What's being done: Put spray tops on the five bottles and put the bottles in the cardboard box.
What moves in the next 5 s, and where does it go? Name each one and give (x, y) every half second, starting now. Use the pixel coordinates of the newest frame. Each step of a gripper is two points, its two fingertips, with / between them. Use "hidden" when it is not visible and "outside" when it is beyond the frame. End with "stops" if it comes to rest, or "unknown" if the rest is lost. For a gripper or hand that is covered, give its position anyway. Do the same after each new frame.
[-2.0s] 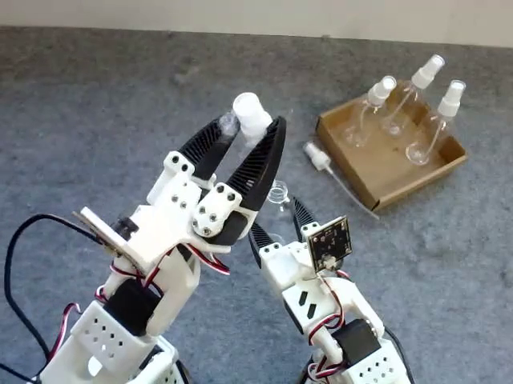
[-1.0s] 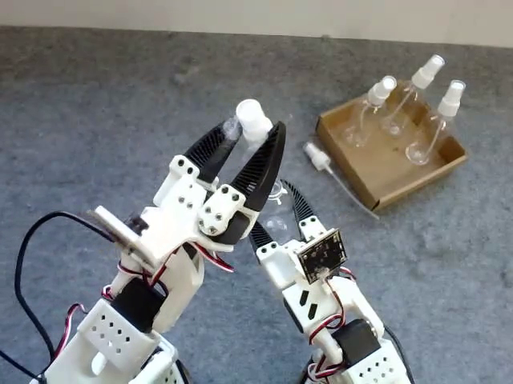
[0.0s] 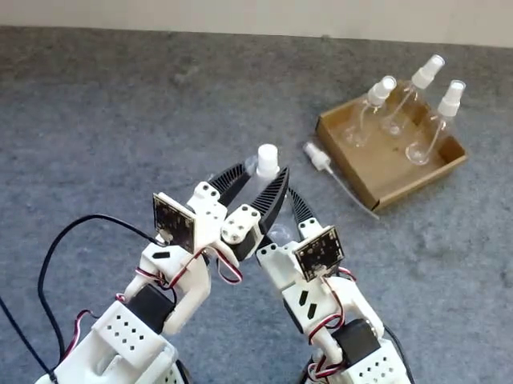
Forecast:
white spray top: (269, 171) (274, 176) (277, 177) (278, 181) (277, 181) (268, 186) (267, 188) (270, 187) (286, 183) (333, 171) (369, 177)
clear plastic bottle: (277, 218) (282, 219) (285, 217) (285, 216) (283, 216) (274, 219) (273, 220) (276, 219) (290, 215) (332, 202) (363, 207)
left gripper: (254, 161)/(287, 168) (256, 167)/(294, 178) (254, 168)/(293, 182) (240, 166)/(279, 181) (218, 156)/(256, 166) (217, 158)/(253, 166) (223, 162)/(256, 168) (220, 161)/(253, 167) (204, 158)/(237, 162) (195, 158)/(210, 156) (195, 179)/(212, 178)
right gripper: (248, 206)/(285, 185) (254, 203)/(292, 183) (256, 201)/(294, 182) (256, 201)/(293, 182) (254, 201)/(292, 182) (245, 206)/(281, 185) (244, 207)/(281, 186) (247, 206)/(284, 185) (263, 200)/(302, 183) (308, 185)/(351, 180) (341, 191)/(387, 191)

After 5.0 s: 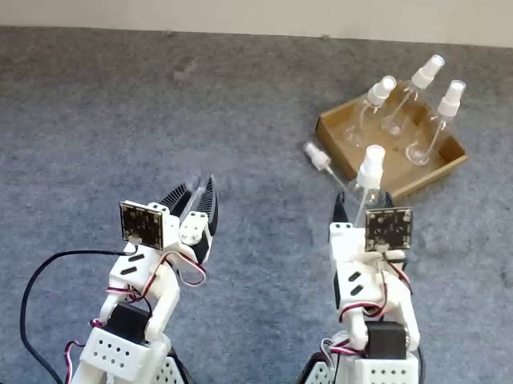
white spray top: (369, 177) (386, 154) (400, 133) (406, 125) (406, 125) (401, 121) (375, 103) (317, 115) (252, 134) (186, 154) (196, 159)
clear plastic bottle: (363, 207) (379, 183) (392, 161) (397, 152) (397, 152) (392, 149) (369, 133) (318, 143) (260, 160) (202, 176) (210, 180)
left gripper: (195, 179)/(212, 178) (195, 181)/(212, 179) (196, 183)/(212, 180) (194, 183)/(209, 180) (186, 180)/(200, 178) (186, 180)/(200, 178) (186, 180)/(200, 178) (191, 182)/(205, 181) (197, 185)/(211, 184) stops
right gripper: (341, 191)/(387, 191) (358, 173)/(402, 174) (371, 155)/(414, 158) (378, 145)/(419, 150) (379, 144)/(419, 150) (373, 139)/(415, 145) (345, 121)/(392, 121) (289, 131)/(333, 123) (227, 148)/(265, 130) (164, 166)/(197, 137) (172, 168)/(205, 140)

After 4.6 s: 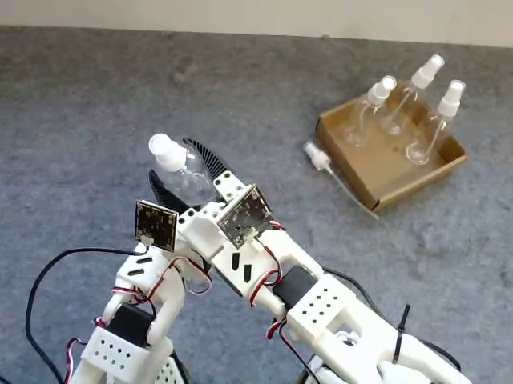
white spray top: (173, 158) (201, 159) (229, 161) (359, 130) (400, 122) (395, 110) (402, 117) (421, 118) (416, 116) (414, 115) (411, 116)
clear plastic bottle: (191, 179) (215, 180) (239, 181) (358, 152) (395, 146) (390, 134) (395, 140) (407, 142) (403, 140) (402, 139) (398, 140)
clear bottle with spray top: (435, 125) (435, 125) (435, 125) (435, 125) (435, 125) (435, 125) (435, 125) (450, 123) (444, 121) (441, 126) (439, 127)
left gripper: (204, 188)/(218, 187) (198, 186)/(212, 185) (192, 184)/(206, 184) stops
right gripper: (151, 170)/(184, 138) (177, 167)/(211, 140) (203, 165)/(237, 141) (333, 124)/(379, 120) (377, 128)/(417, 133) (374, 122)/(412, 127) (382, 126)/(417, 134) (397, 119)/(429, 136) (391, 119)/(425, 134) (390, 118)/(423, 134) (386, 118)/(419, 132)

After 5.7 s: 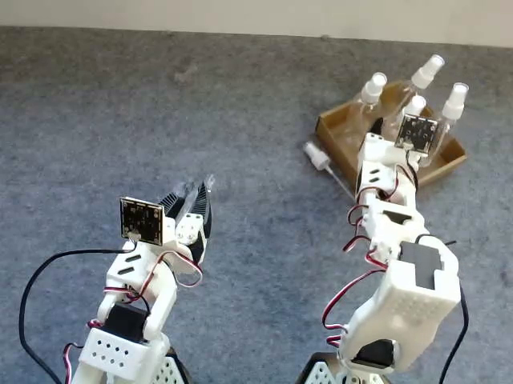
white spray top: (407, 118) (406, 119) (406, 119) (407, 119) (407, 119) (407, 120) (406, 120) (405, 123) (402, 127) stops
clear plastic bottle: (392, 142) (392, 142) (392, 142) (392, 142) (392, 142) (391, 143) (391, 145) (390, 149) (387, 154) (387, 154) hidden
clear bottle with spray top: (439, 127) (440, 128) (442, 128) (450, 124) (439, 127) (426, 131) (418, 134) stops
clear bottle with spray top: (410, 97) (410, 97) (410, 97) (410, 97) (405, 99) (398, 100) (394, 102) stops
left gripper: (188, 184)/(203, 182) (188, 184)/(203, 182) (188, 184)/(203, 182) (188, 184)/(203, 182) (188, 184)/(203, 182) (188, 184)/(203, 182) (188, 184)/(203, 182) (188, 184)/(203, 182) (188, 184)/(203, 182) (183, 183)/(198, 181) (150, 173)/(169, 170)
right gripper: (381, 118)/(414, 129) (381, 118)/(419, 130) (381, 118)/(424, 133) (381, 118)/(433, 139) (380, 120)/(431, 139) (380, 121)/(429, 139) (380, 122)/(427, 140) (381, 125)/(429, 142) (384, 126)/(432, 143) (385, 130)/(431, 146) (349, 155)/(398, 158)

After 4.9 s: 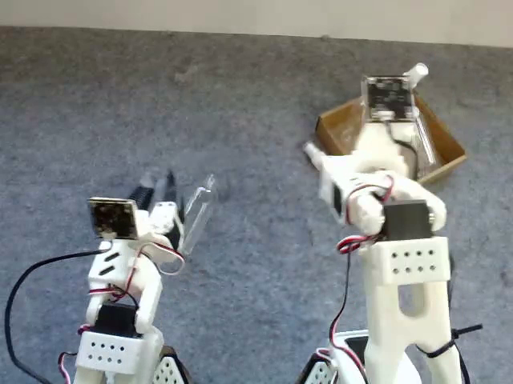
clear plastic bottle: (194, 218) (194, 218) (194, 218) (194, 218) (194, 218) (194, 219) (193, 221) (192, 223) (196, 226) (206, 226) (208, 208)
left gripper: (151, 173)/(171, 170) (142, 172)/(159, 169) (132, 171)/(148, 168) (122, 170)/(136, 166) (119, 170)/(134, 167) (112, 170)/(127, 167) (104, 171)/(119, 167) (93, 172)/(107, 168) (91, 173)/(104, 167) (91, 173)/(104, 167) (95, 172)/(110, 167)
right gripper: (356, 154)/(406, 156) (302, 168)/(350, 171) (248, 182)/(294, 185) (195, 196)/(238, 200) (191, 193)/(235, 208) (187, 201)/(229, 218) (181, 211)/(222, 225) (176, 217)/(217, 228) (180, 221)/(215, 230) (192, 217)/(224, 226) (194, 198)/(228, 208)

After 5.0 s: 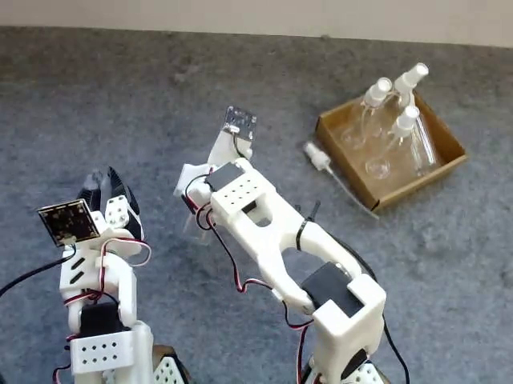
clear plastic bottle: (208, 208) hidden (345, 182) hidden hidden hidden hidden hidden hidden hidden hidden
left gripper: (95, 172)/(110, 167) (95, 172)/(110, 167) (104, 171)/(119, 166) (107, 170)/(121, 166) (107, 170)/(121, 166) (109, 170)/(124, 166) (114, 170)/(128, 166) (114, 170)/(128, 166) (114, 170)/(128, 166) (128, 173)/(145, 169) (150, 177)/(170, 174)
right gripper: (194, 198)/(228, 208) (263, 186)/(299, 181) (320, 197)/(354, 180) (351, 245)/(385, 226) (368, 276)/(401, 260) (378, 285)/(411, 274) (383, 290)/(417, 282) (382, 291)/(420, 281) (383, 292)/(424, 280) (384, 280)/(427, 269) (385, 258)/(430, 254)

